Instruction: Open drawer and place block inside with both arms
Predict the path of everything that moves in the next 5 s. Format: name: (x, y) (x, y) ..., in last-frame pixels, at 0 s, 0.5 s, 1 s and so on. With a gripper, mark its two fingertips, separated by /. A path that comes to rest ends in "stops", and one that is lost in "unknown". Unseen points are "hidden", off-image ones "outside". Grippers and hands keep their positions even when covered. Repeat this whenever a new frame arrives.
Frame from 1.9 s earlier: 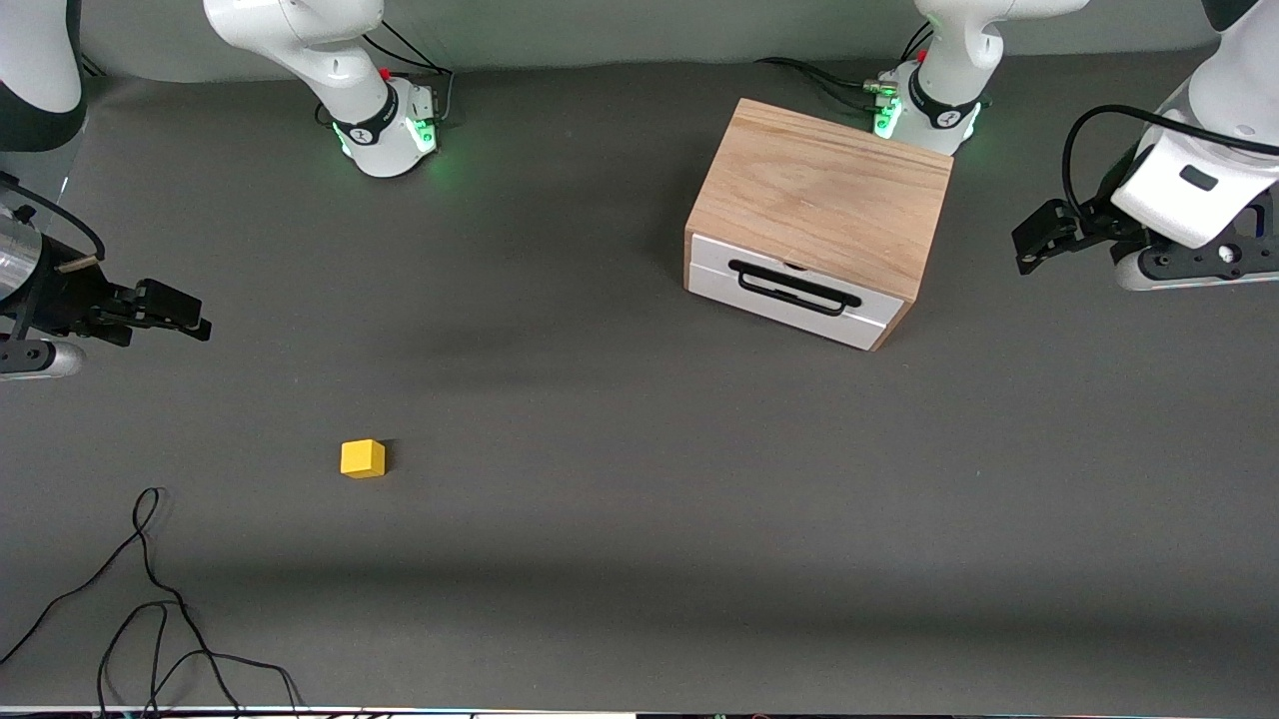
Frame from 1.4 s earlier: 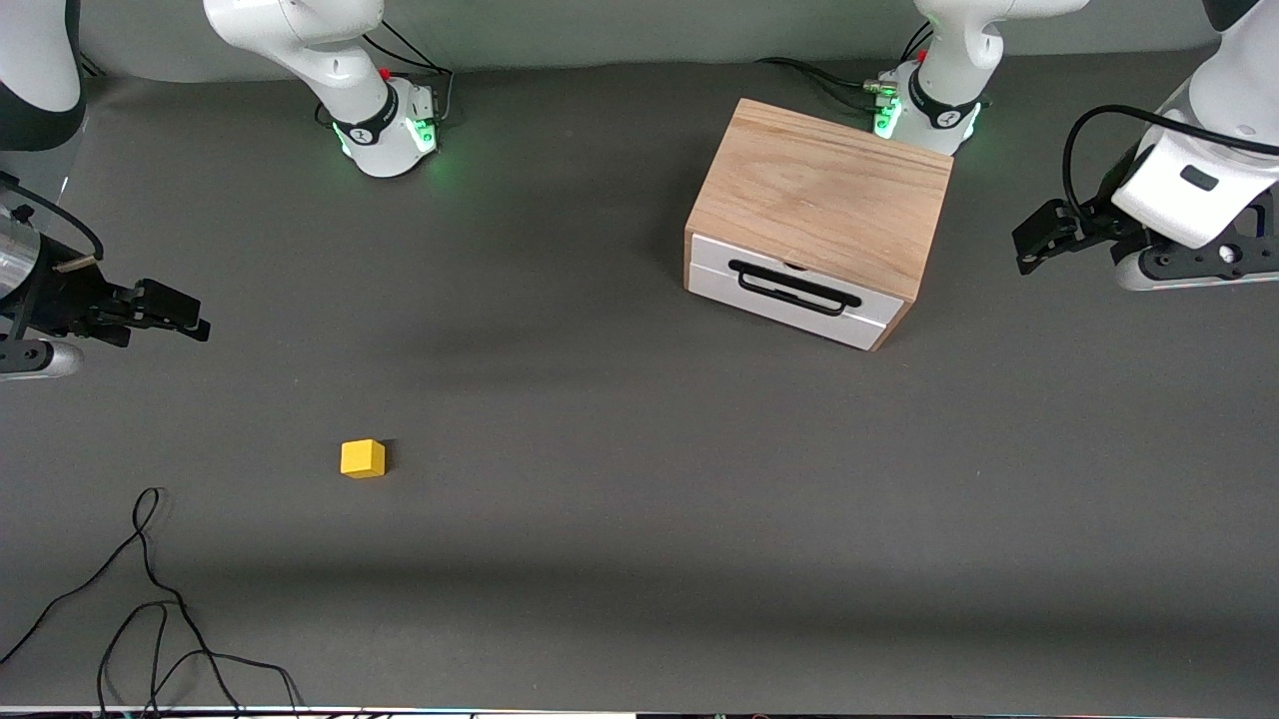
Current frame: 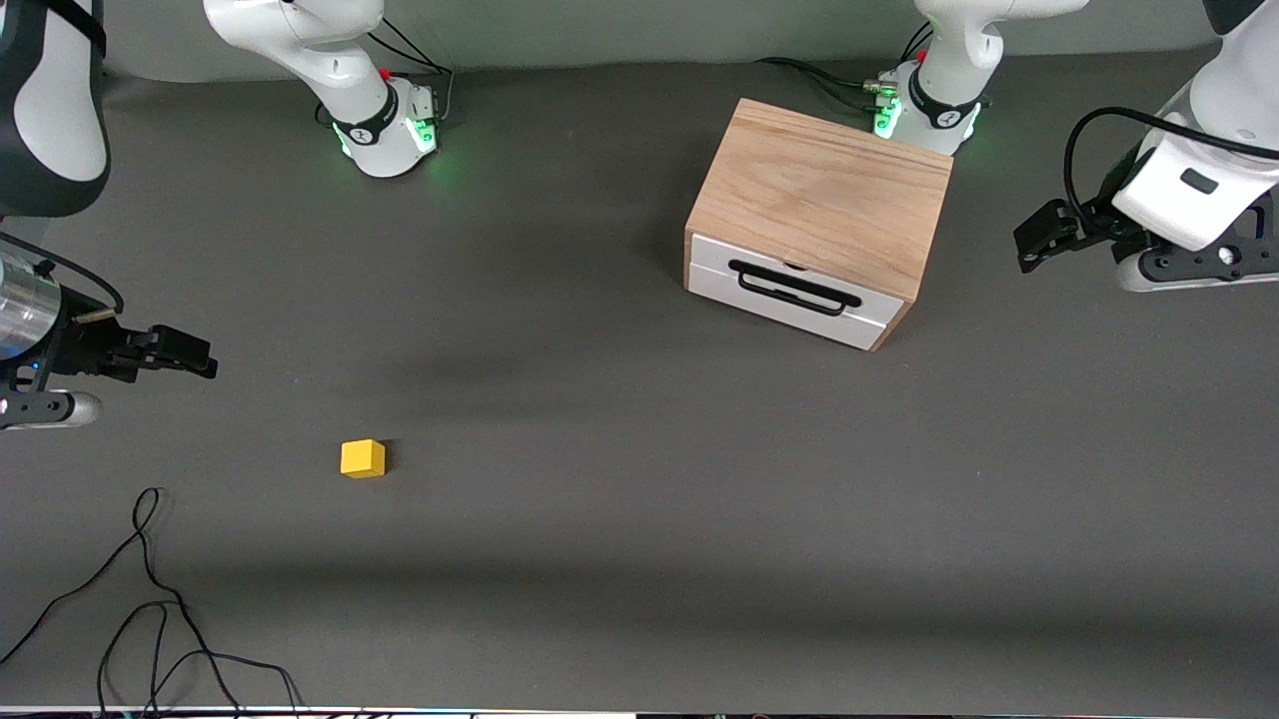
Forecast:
robot's left gripper: (1026, 265)/(1113, 256) (1097, 272)/(1188, 272) (1041, 277)/(1129, 282) (868, 320)/(943, 311) (815, 350)/(865, 308) (793, 333)/(824, 281) (800, 334)/(828, 283) (793, 353)/(814, 299) (790, 354)/(810, 301) (788, 352)/(807, 301) (793, 330)/(800, 313)
robot's right gripper: (139, 374)/(212, 371) (138, 387)/(211, 384) (146, 401)/(218, 398) (152, 408)/(224, 405) (167, 413)/(237, 411) (168, 428)/(238, 425) (213, 466)/(281, 461) (213, 467)/(281, 462) (252, 468)/(313, 465) (261, 459)/(319, 457) (258, 459)/(318, 456)

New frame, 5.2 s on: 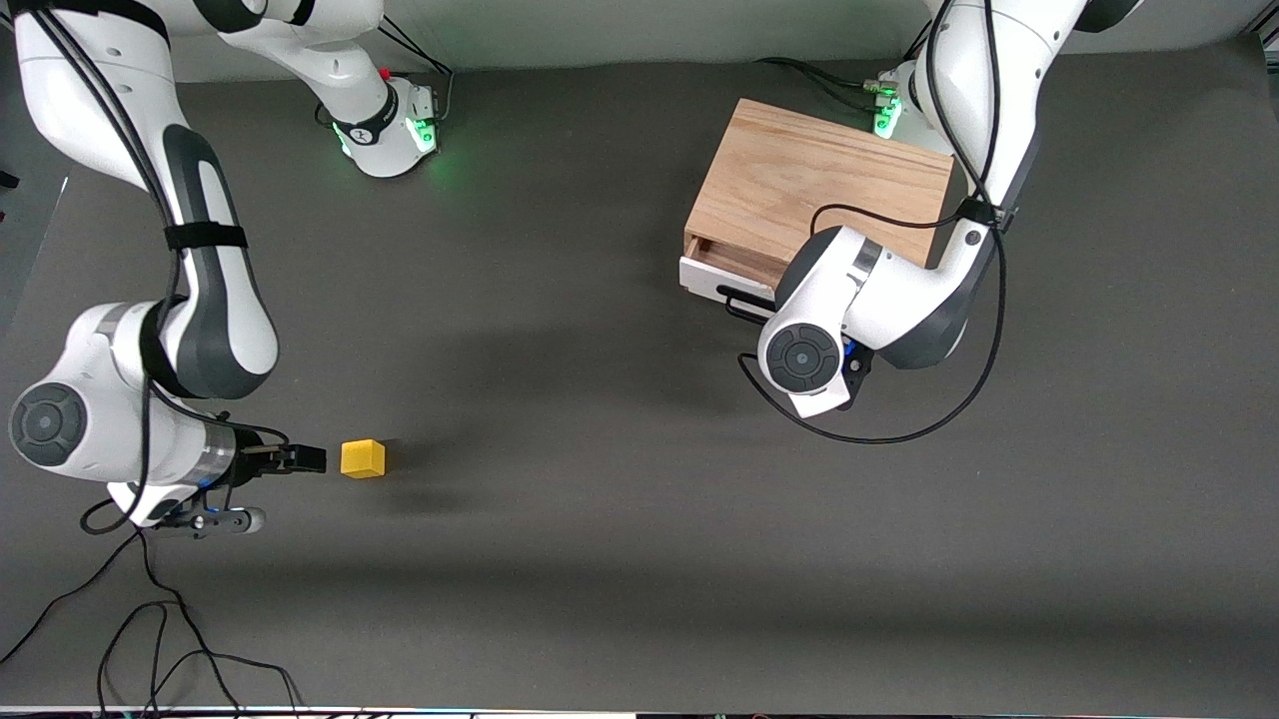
yellow block: (362, 457) (362, 457) (362, 457) (362, 457) (362, 457) (362, 457) (362, 457) (362, 457) (367, 457) (380, 447) (430, 395)
white-fronted wooden drawer: (801, 268) (793, 285) stops
robot's left gripper: (791, 335)/(794, 327) (785, 356)/(788, 348) (779, 363)/(783, 354) (772, 392)/(793, 343) (786, 373)/(821, 319) (853, 302)/(917, 259) (970, 280)/(1053, 254) (1022, 296)/(1100, 278) (1026, 294)/(1109, 282) (1048, 287)/(1137, 280) (1079, 274)/(1172, 271)
robot's right gripper: (261, 469)/(320, 465) (294, 475)/(351, 470) (317, 474)/(372, 468) (325, 476)/(378, 470) (324, 470)/(376, 466) (332, 468)/(383, 465) (333, 465)/(383, 462) (347, 465)/(379, 463) (357, 467)/(386, 465) (359, 455)/(394, 455) (408, 405)/(447, 407)

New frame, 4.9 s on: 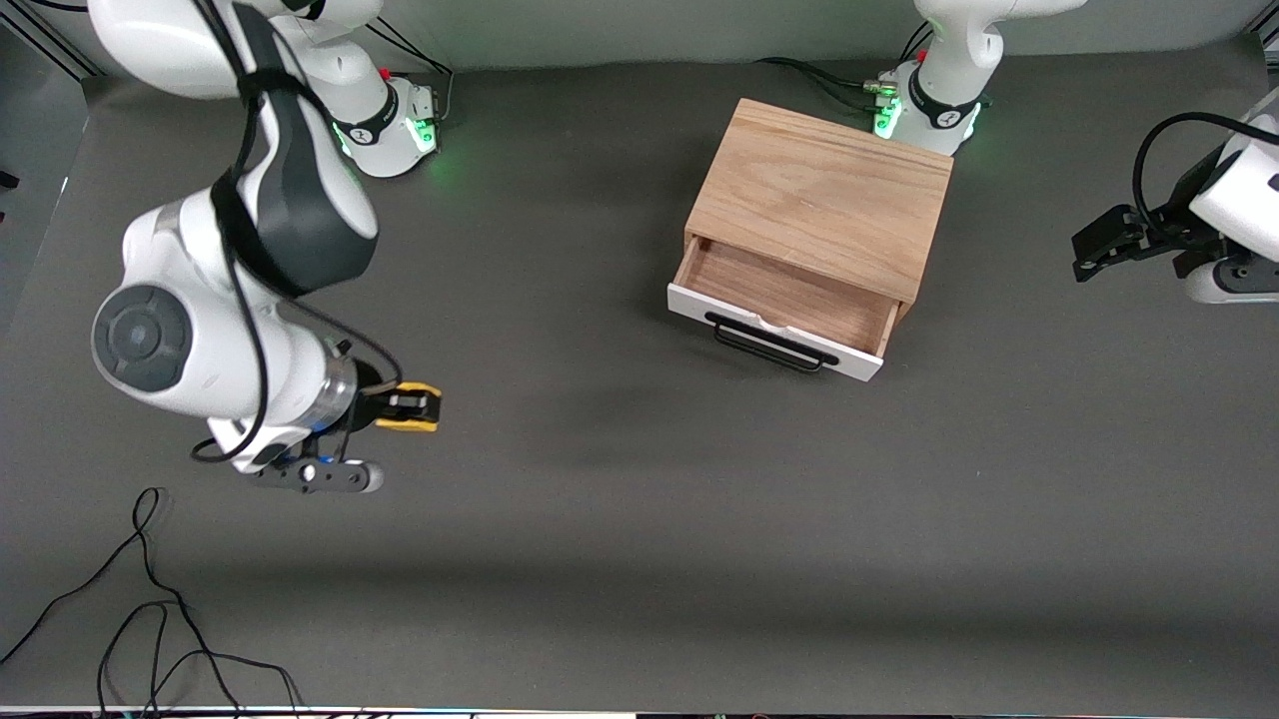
yellow block: (410, 407) (509, 348) (601, 318) (694, 289) (748, 274) (744, 282) stops
robot's right gripper: (392, 413)/(431, 415) (489, 350)/(530, 355) (578, 319)/(618, 325) (703, 286)/(740, 291) (722, 285)/(756, 291) (725, 283)/(758, 290) (721, 288)/(753, 296) (710, 286)/(762, 298) (712, 288)/(771, 301) (615, 308)/(681, 329) (343, 358)/(410, 375)

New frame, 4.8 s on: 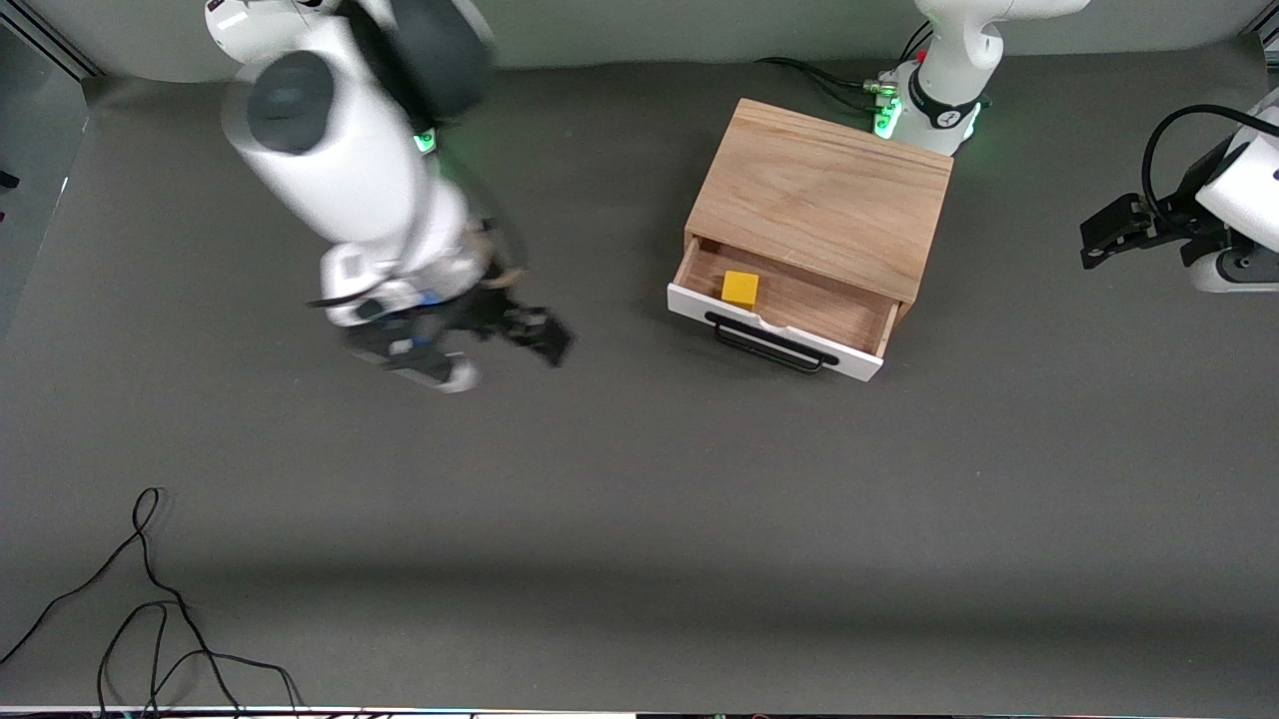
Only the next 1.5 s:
robot's right gripper: (487, 337)/(552, 361) (218, 363)/(287, 371) (138, 346)/(209, 349) (152, 334)/(225, 330)

